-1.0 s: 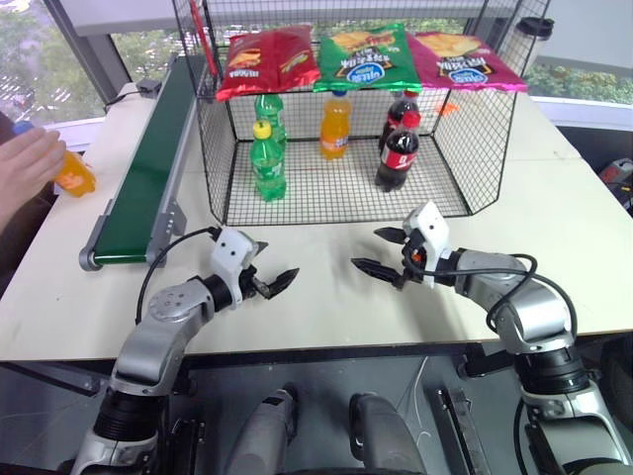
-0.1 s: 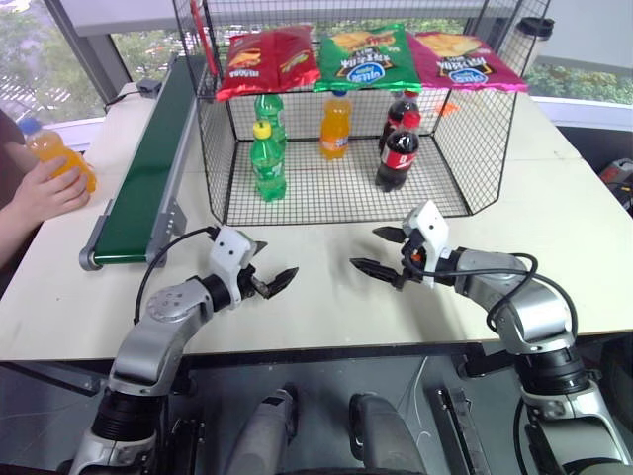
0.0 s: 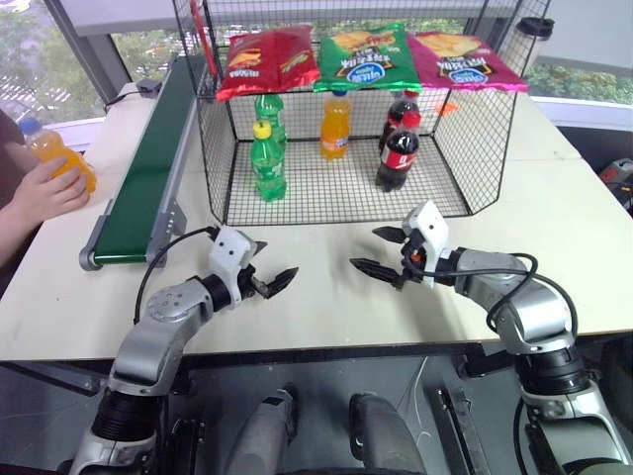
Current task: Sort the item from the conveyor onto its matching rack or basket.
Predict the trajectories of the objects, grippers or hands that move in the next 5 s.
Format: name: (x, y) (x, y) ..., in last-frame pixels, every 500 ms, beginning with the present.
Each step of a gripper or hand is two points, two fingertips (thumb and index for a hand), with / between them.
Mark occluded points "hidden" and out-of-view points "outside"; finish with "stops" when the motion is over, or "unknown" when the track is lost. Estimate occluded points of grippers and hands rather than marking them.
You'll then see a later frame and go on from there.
orange soda bottle with blue cap: (60, 158) (101, 101) (142, 43) (164, 50) (159, 70) (147, 96) (132, 129) (116, 165) (101, 201) (192, 189) (282, 208)
left gripper: (267, 243)/(299, 267) (236, 227)/(272, 249) (204, 211)/(245, 231) (106, 213)/(158, 215) (78, 218)/(131, 212) (89, 222)/(141, 220) (98, 219)/(148, 219) (101, 212)/(147, 212) (104, 205)/(146, 206) (194, 198)/(233, 209) (286, 219)/(314, 240)
right gripper: (349, 260)/(372, 231) (341, 255)/(362, 222) (332, 250)/(352, 213) (317, 248)/(334, 205) (315, 249)/(332, 206) (316, 251)/(334, 208) (317, 252)/(335, 210) (318, 254)/(335, 212) (318, 255)/(336, 214) (318, 252)/(337, 210) (317, 248)/(337, 209)
hand on the left: (66, 158)/(79, 168) (97, 101)/(115, 103) (127, 43)/(151, 37) (131, 37)/(154, 48) (12, 259)/(21, 263) (10, 266)/(17, 269) (14, 259)/(23, 257) stops

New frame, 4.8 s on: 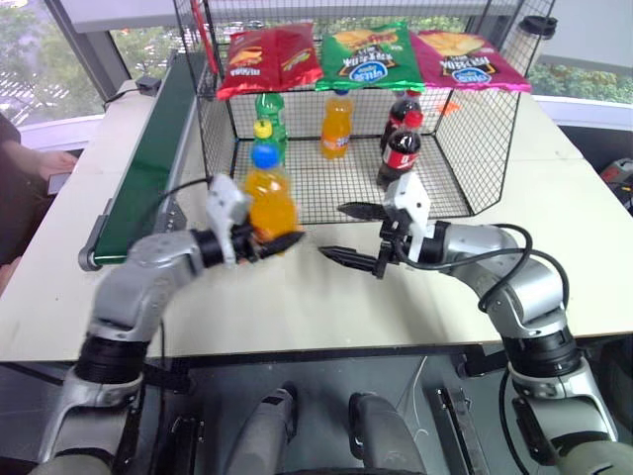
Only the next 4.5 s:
orange soda bottle with blue cap: (271, 202) (298, 218) (325, 235) (325, 232) (339, 181) (341, 164) (339, 163) (337, 173) stops
left gripper: (275, 213)/(305, 233) (303, 229)/(327, 252) (331, 244)/(349, 271) (326, 237)/(348, 269) (285, 236)/(312, 266) (262, 221)/(304, 240) (262, 219)/(306, 235) (265, 220)/(307, 236) (272, 224)/(312, 241) (281, 228)/(316, 247)
right gripper: (318, 248)/(337, 208) (316, 246)/(336, 210) (315, 244)/(334, 213) (313, 240)/(334, 210) (324, 181)/(350, 163) (327, 162)/(354, 148) (325, 160)/(353, 146) (318, 155)/(354, 138) (328, 182)/(361, 158) (341, 216)/(370, 184)

